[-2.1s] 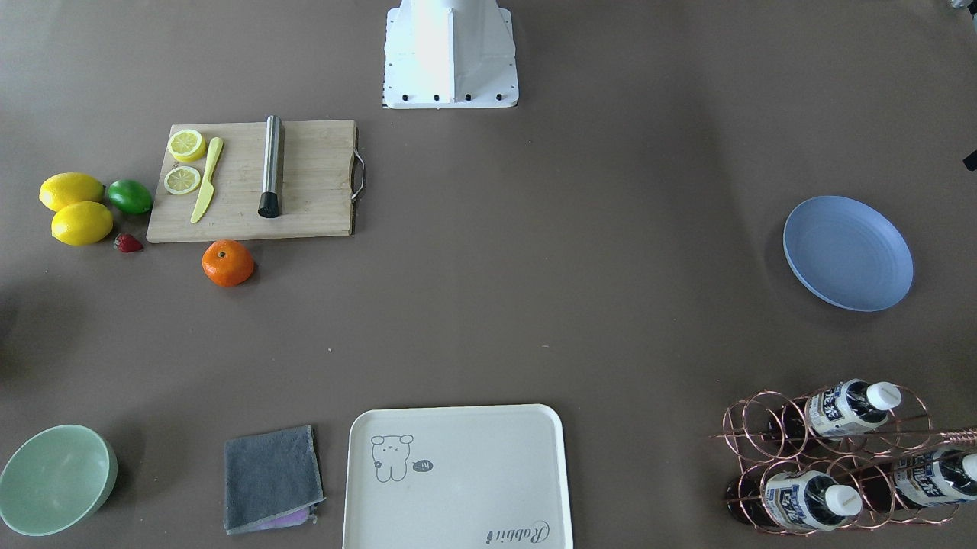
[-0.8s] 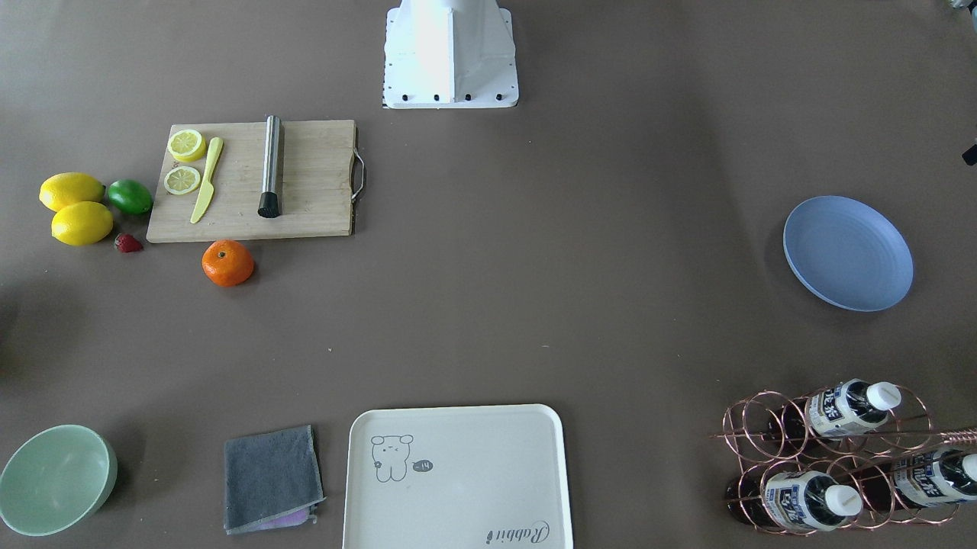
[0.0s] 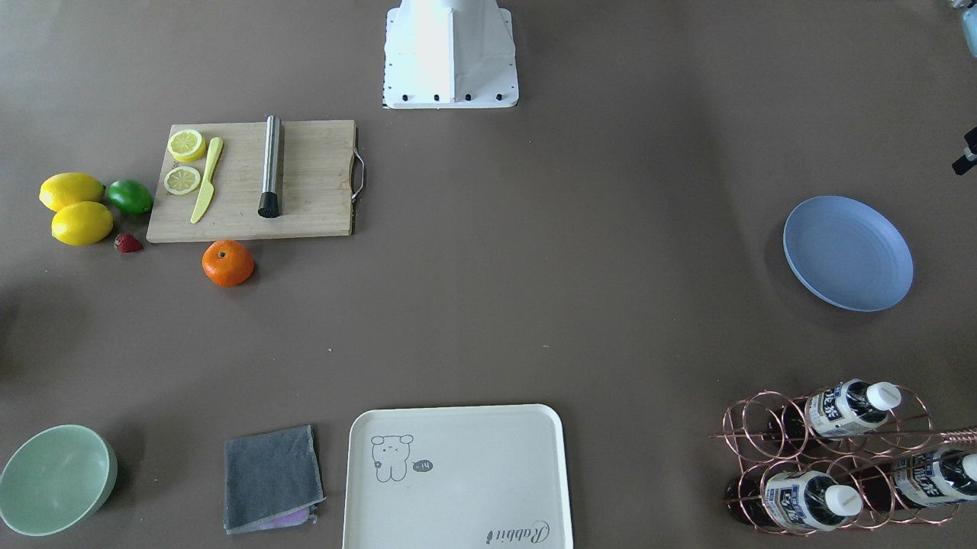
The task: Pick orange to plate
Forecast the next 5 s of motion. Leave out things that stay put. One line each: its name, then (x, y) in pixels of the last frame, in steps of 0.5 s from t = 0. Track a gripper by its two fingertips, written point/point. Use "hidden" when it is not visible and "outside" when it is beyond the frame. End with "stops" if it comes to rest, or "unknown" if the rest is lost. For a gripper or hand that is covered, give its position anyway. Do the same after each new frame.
blue plate: (847, 253) (847, 253) (847, 253) (847, 253) (847, 253) (847, 253) (847, 253) (847, 253) (847, 253) (847, 253) (811, 257)
robot's left gripper: outside/(956, 173) outside/(927, 171) outside/(938, 157) outside/(938, 157) outside/(935, 159) outside/(941, 189) outside/(929, 236) (955, 250)/(910, 245) (930, 251)/(888, 246) (915, 250)/(881, 247) (893, 249)/(890, 249)

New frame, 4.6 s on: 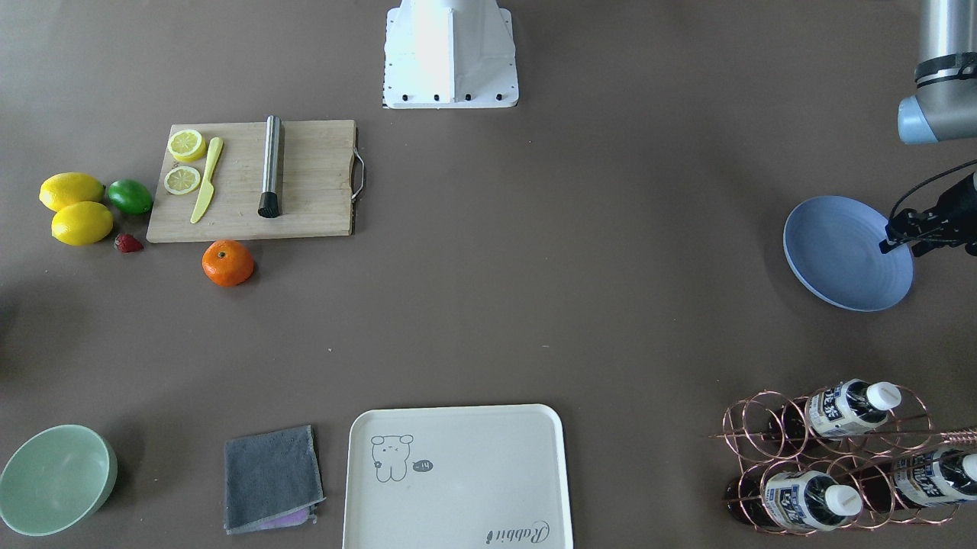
blue plate: (847, 253) (807, 257) (760, 259) (626, 235) (507, 213) (489, 211) (470, 210) (463, 211) stops
orange: (227, 262) (227, 262) (227, 262) (227, 262) (228, 262) (228, 263) (229, 264) (235, 262) (243, 259) (309, 236) (397, 206)
robot's left gripper: (914, 250)/(881, 247) (891, 250)/(889, 249) (821, 249)/(819, 249) (683, 216)/(681, 216) (562, 200)/(560, 200) (530, 197)/(528, 197) (525, 196)/(523, 196) (523, 195)/(521, 195) (533, 191)/(509, 192) (570, 185)/(534, 185) (674, 203)/(635, 203)
robot's right gripper: outside outside outside (126, 224)/(67, 235) (220, 231)/(164, 239) (244, 241)/(189, 248) (258, 254)/(205, 261) (254, 261)/(201, 267) (257, 259)/(215, 265) (341, 241)/(299, 246) (439, 199)/(399, 203)

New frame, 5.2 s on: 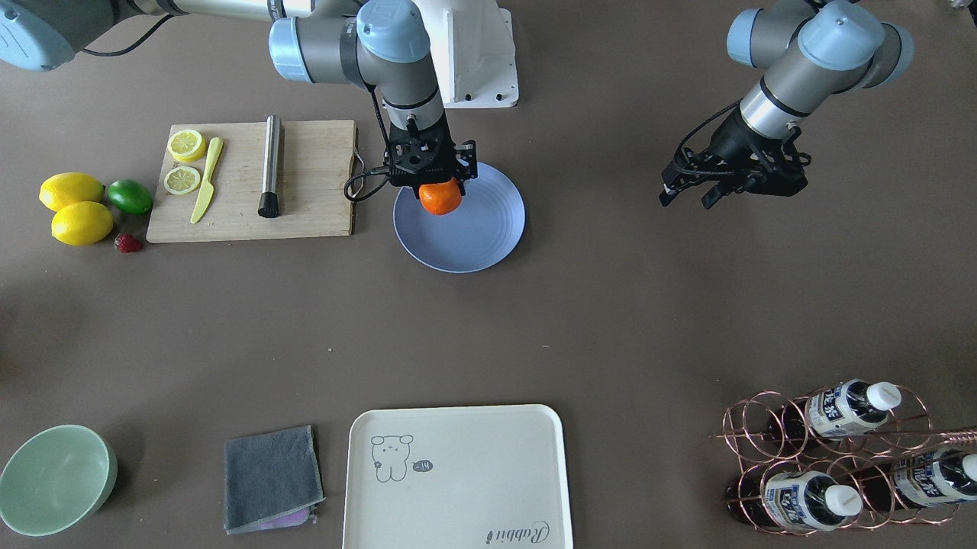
orange: (440, 192) (450, 198) (460, 205) stops
robot's left gripper: (699, 206)/(659, 204) (705, 205)/(663, 203) (705, 207)/(662, 204) (693, 213)/(650, 210) (759, 210)/(715, 208) (938, 204)/(887, 195) outside/(975, 173) outside outside outside outside
robot's right gripper: (460, 194)/(421, 197) (473, 200)/(434, 202) (481, 205)/(442, 208) (484, 206)/(433, 210) (354, 226)/(297, 229) (88, 234)/(19, 246) outside outside outside stops

